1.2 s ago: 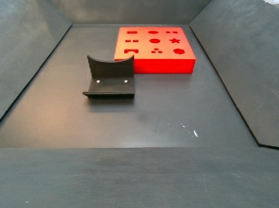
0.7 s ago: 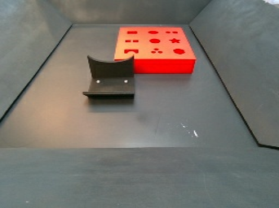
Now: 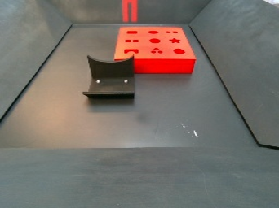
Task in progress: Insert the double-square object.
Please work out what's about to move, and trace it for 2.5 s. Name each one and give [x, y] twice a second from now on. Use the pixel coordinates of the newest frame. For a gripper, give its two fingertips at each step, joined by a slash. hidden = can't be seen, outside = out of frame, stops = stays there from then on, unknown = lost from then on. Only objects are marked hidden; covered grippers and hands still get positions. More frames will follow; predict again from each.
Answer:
red double-square peg: [129, 3] [130, 14] [131, 21] [131, 27] [130, 35] [129, 40]
robot gripper: outside [123, 14]/[139, 14] [123, 17]/[140, 17] [123, 23]/[140, 23] [122, 31]/[138, 31] [122, 35]/[136, 35]

